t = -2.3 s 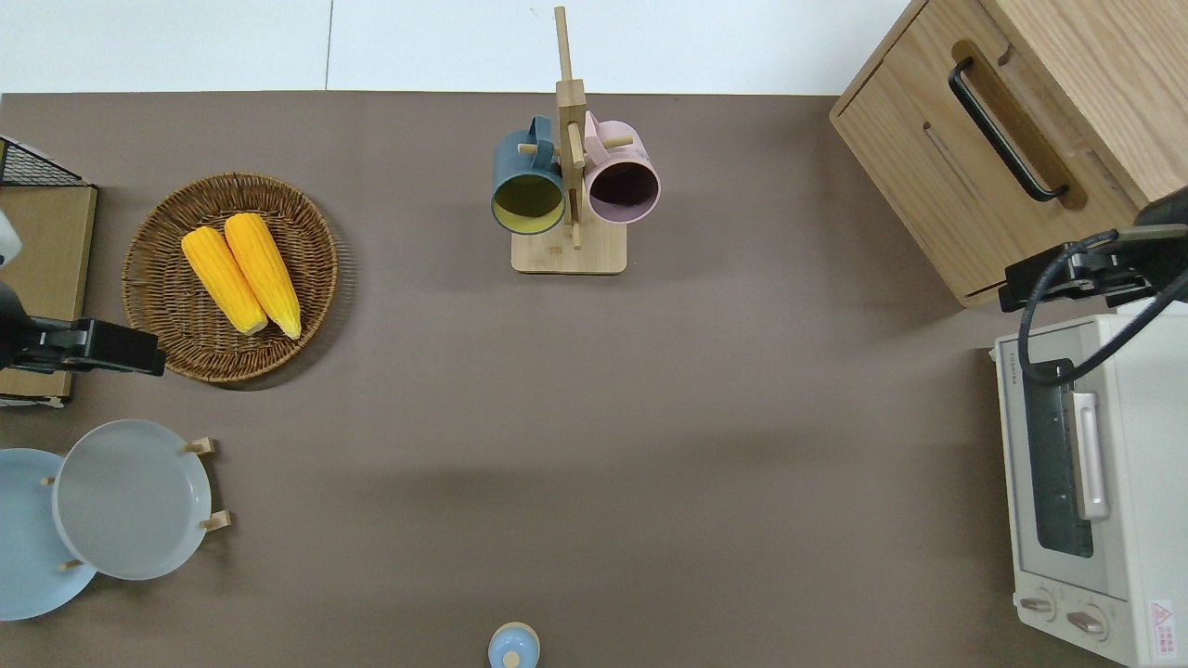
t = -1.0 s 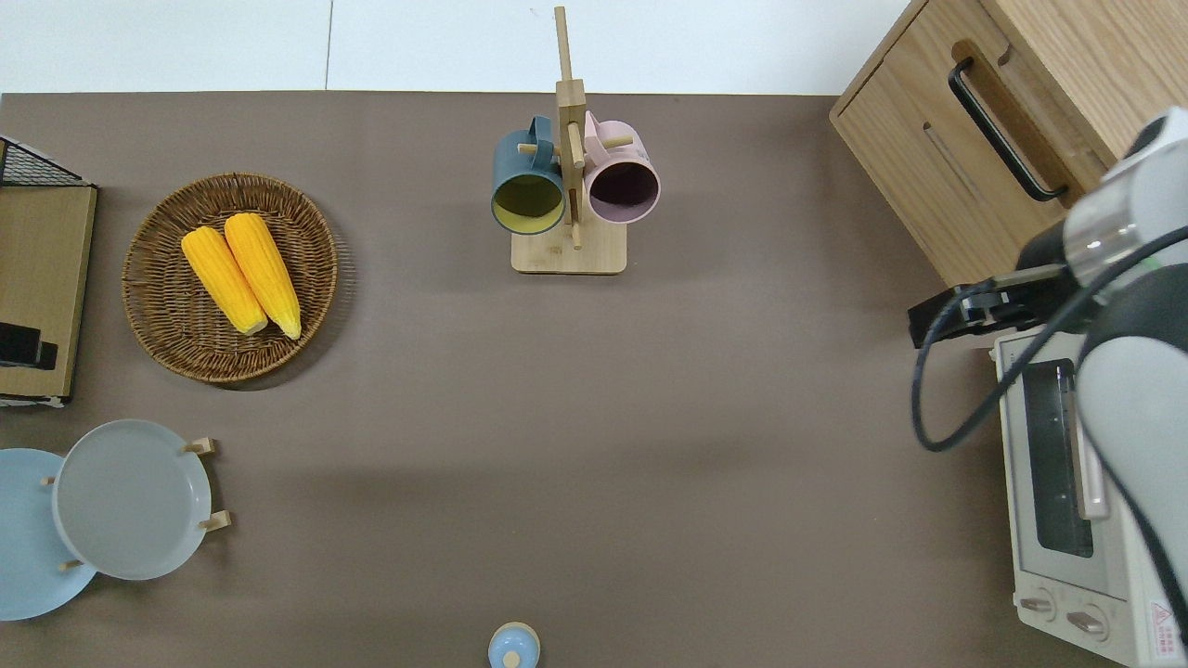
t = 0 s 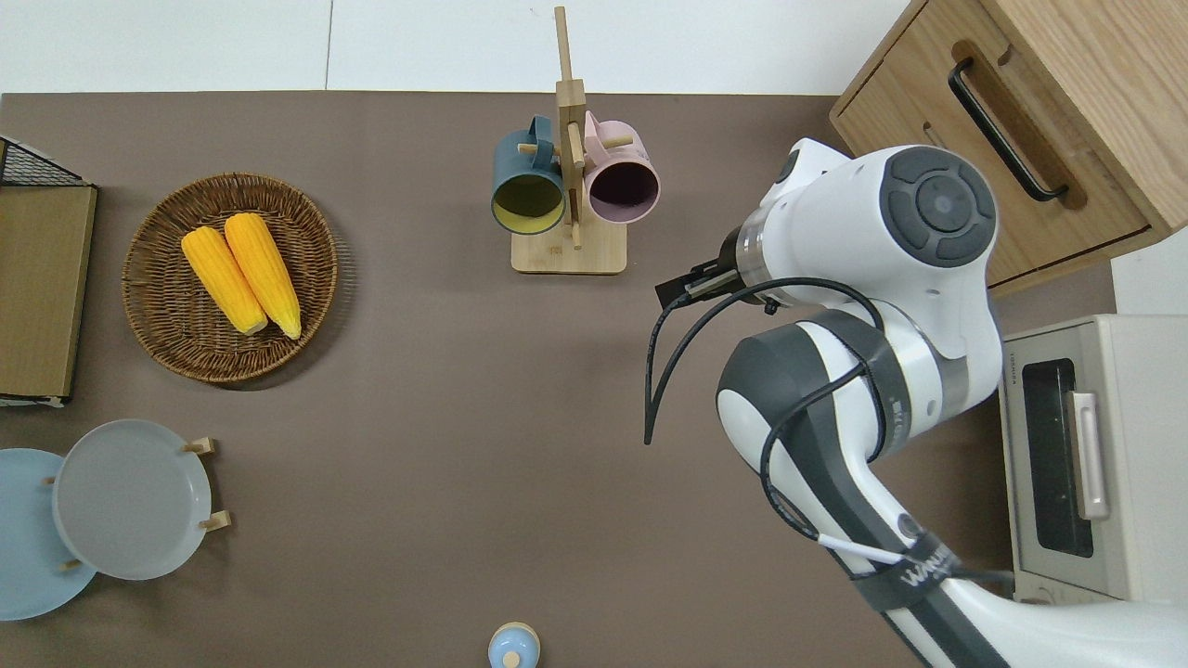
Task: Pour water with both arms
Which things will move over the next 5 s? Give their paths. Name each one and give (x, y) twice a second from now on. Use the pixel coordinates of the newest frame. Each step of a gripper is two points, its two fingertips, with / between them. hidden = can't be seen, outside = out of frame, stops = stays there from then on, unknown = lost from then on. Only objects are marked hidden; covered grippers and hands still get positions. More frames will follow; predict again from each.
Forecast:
pink mug: (620, 174) (620, 174) (620, 174) (619, 174) (615, 173) (615, 173) (630, 170) (656, 167) (686, 168) (712, 169) (764, 195)
right gripper: (679, 284)/(691, 306) (660, 249)/(676, 269) (640, 214)/(661, 232) (626, 190)/(650, 207) (624, 187)/(645, 203) (625, 185)/(644, 199) (641, 181)/(658, 194) (669, 178)/(686, 191) (699, 178)/(716, 191) (726, 178)/(743, 191) (777, 203)/(794, 216)

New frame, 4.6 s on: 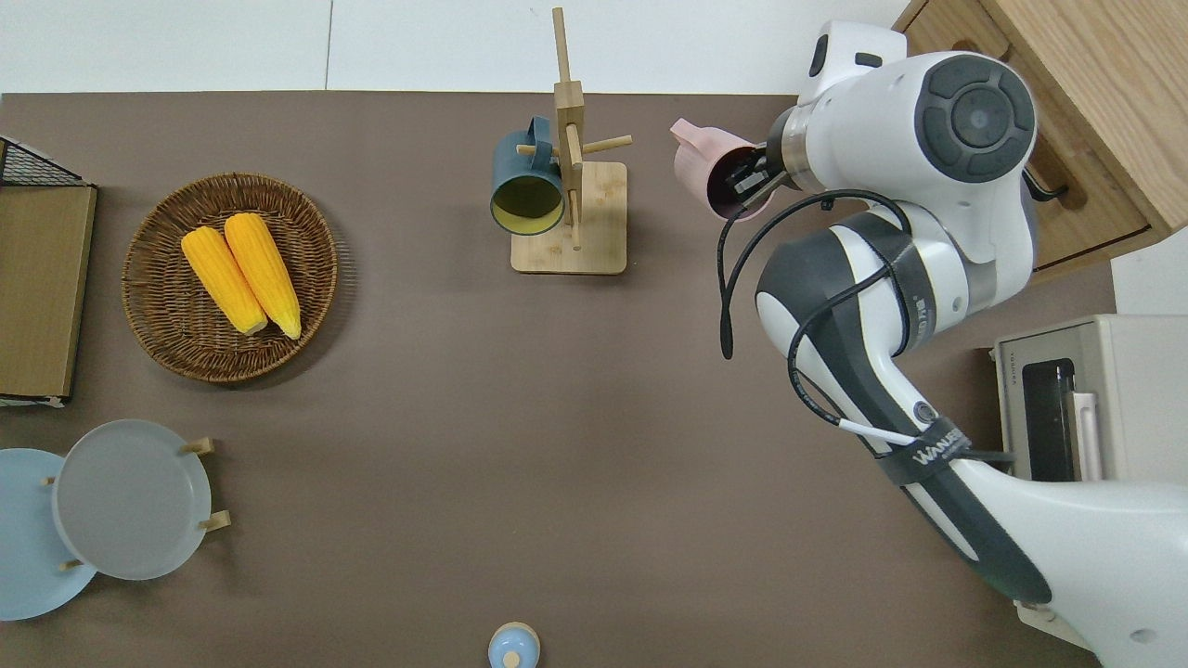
pink mug: (716, 169) (776, 202) (759, 310) (662, 365) (566, 417) (493, 443) (453, 446) (442, 444) stops
white bottle with metal end: hidden (6, 284) (71, 317) (164, 352) (214, 376) (225, 382) (225, 382) (226, 384) (228, 385) (260, 403) (304, 451)
left gripper: outside (24, 273)/(11, 306) (130, 334)/(115, 360) (226, 376)/(205, 395) (274, 403)/(253, 420) (284, 410)/(264, 427) (284, 410)/(264, 427) (285, 411)/(264, 427) (286, 412)/(265, 428) (316, 434)/(292, 446) (357, 486)/(325, 488)
right gripper: (731, 178)/(748, 191) (789, 209)/(805, 222) (769, 315)/(785, 325) (676, 362)/(690, 372) (582, 412)/(595, 420) (508, 437)/(521, 444) (468, 441)/(480, 447) (460, 416)/(476, 426) (465, 381)/(484, 397) (491, 361)/(511, 385) (610, 332)/(629, 360)

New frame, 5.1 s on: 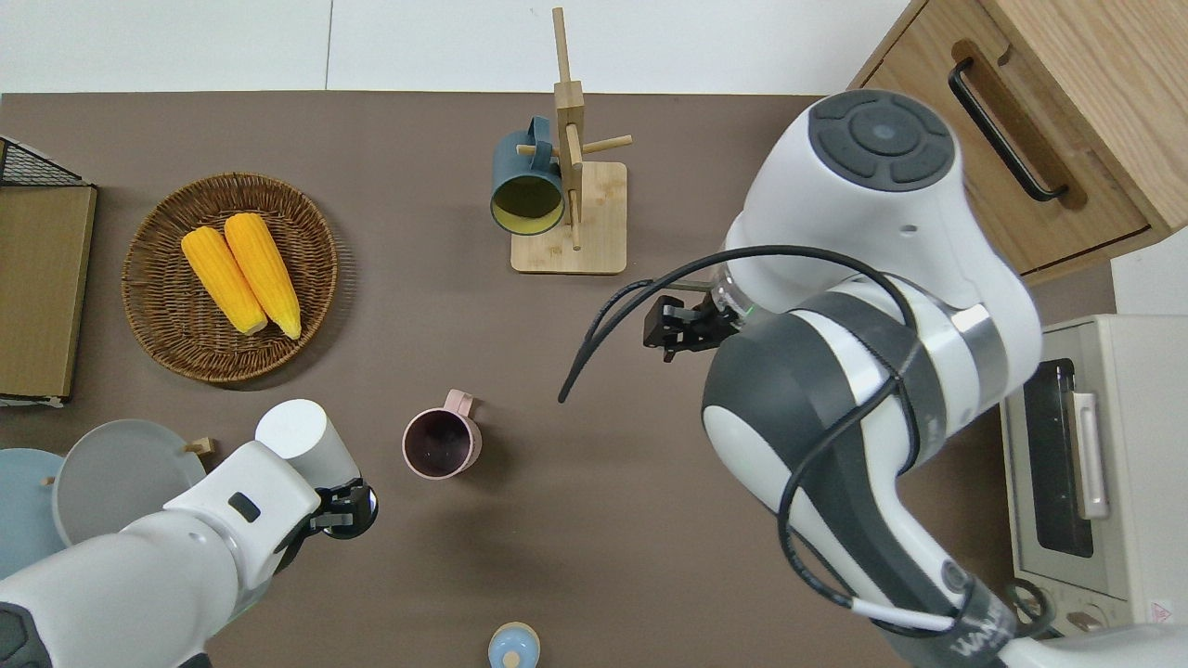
white bottle with metal end: (316, 466) (340, 493) (365, 520) (384, 525) (399, 519) (405, 518) (405, 519) stops
left gripper: (368, 501)/(334, 501) (390, 528)/(352, 528) (412, 555)/(370, 555) (432, 559)/(381, 559) (444, 546)/(389, 546) (447, 537)/(390, 537) (446, 528)/(388, 528) (445, 525)/(386, 524) (445, 534)/(384, 531) stops
right gripper: (648, 323)/(666, 353) (745, 310)/(759, 338) (843, 297)/(852, 323) (886, 291)/(894, 317) (888, 291)/(896, 317) (899, 288)/(906, 315) (924, 282)/(930, 310) (943, 277)/(948, 305) (947, 275)/(950, 302) (961, 255)/(964, 284) (968, 244)/(969, 275)

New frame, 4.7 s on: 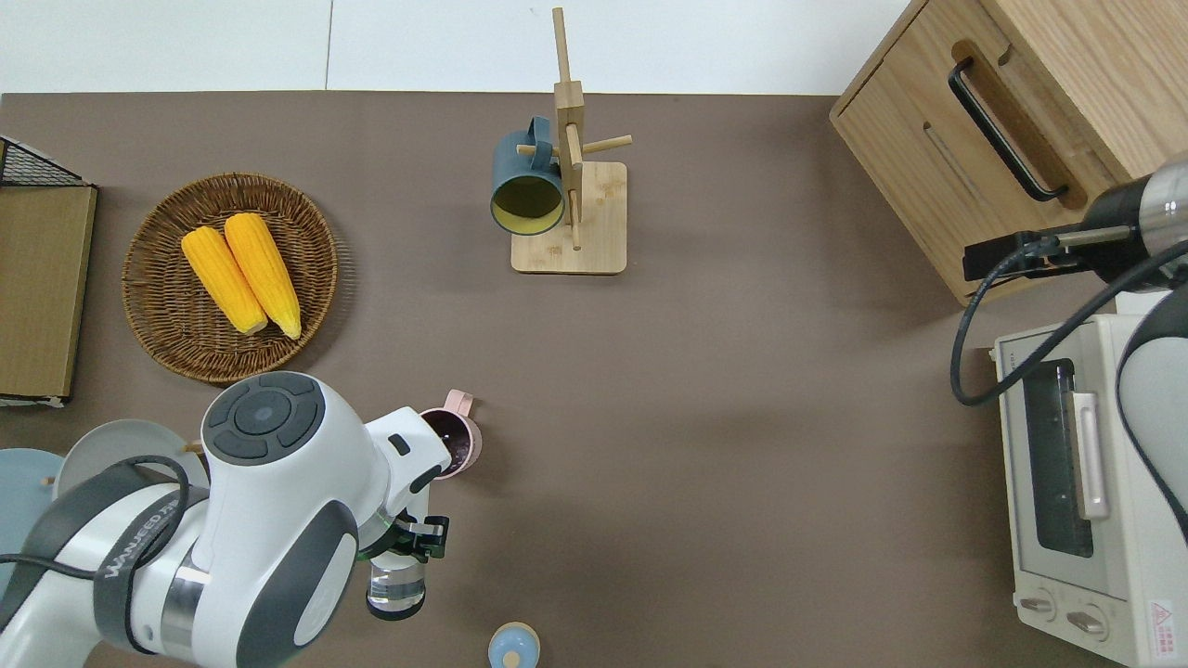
white bottle with metal end: (401, 527) (401, 527) (403, 523) (405, 518) (404, 514) (394, 492) (346, 451) (294, 417) (263, 395) (246, 382) (232, 373)
left gripper: (445, 534)/(384, 531) (445, 536)/(384, 532) (446, 535)/(386, 533) (447, 534)/(388, 534) (445, 533)/(389, 534) (438, 515)/(387, 519) (394, 474)/(355, 482) (346, 437)/(316, 451) (314, 411)/(289, 430) (297, 394)/(273, 415) (284, 382)/(262, 405)

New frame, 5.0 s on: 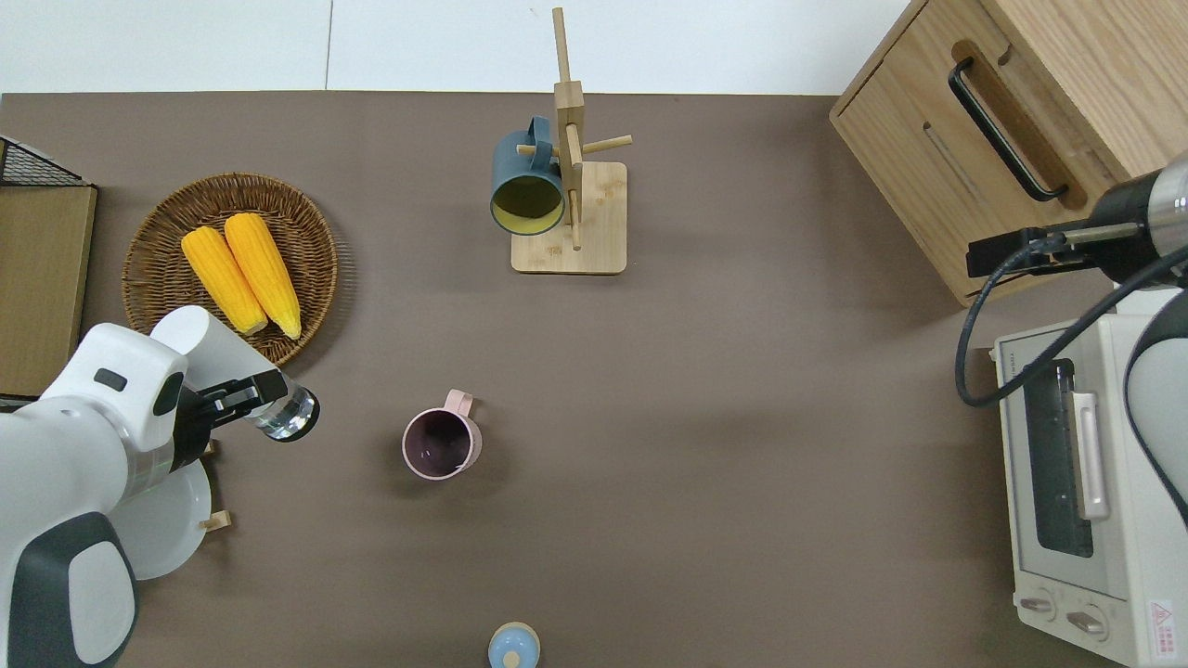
white bottle with metal end: (232, 373) (150, 346) (68, 319) (2, 297) hidden hidden hidden hidden hidden hidden hidden

